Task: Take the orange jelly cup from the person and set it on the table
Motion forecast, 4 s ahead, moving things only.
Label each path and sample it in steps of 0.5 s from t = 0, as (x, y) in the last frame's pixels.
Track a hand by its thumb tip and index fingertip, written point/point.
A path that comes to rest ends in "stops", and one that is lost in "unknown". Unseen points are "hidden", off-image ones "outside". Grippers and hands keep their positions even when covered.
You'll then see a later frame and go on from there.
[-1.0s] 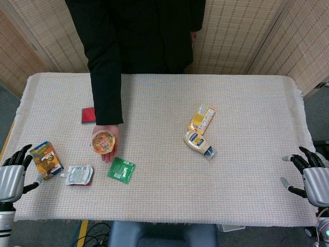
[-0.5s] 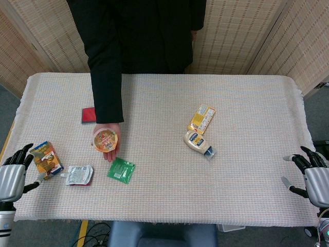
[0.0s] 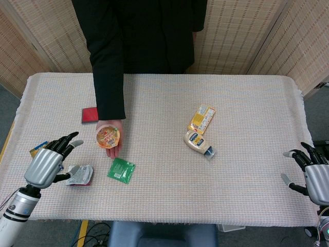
orange jelly cup: (108, 136) (111, 137) (111, 137) (111, 138) (116, 149) (130, 167) (139, 175) (138, 179) (136, 181)
left robot hand: (79, 166)/(83, 142) (104, 156)/(112, 130) (113, 151)/(123, 126) (114, 151)/(123, 127) (118, 160)/(128, 138) (129, 178)/(143, 161) (137, 185)/(153, 169) (135, 188)/(155, 168) (130, 184)/(148, 162)
right robot hand: (282, 174)/(283, 154) (284, 177)/(285, 156) (285, 178)/(286, 158) (286, 178)/(287, 158) (286, 178)/(287, 158) (285, 178)/(287, 158) (288, 178)/(290, 158) stops
human hand on the left: (95, 141)/(108, 156) (97, 140)/(113, 157) (98, 140)/(114, 157) (98, 139)/(113, 157) (98, 139)/(115, 156) (99, 138)/(118, 153) (100, 137)/(119, 152) stops

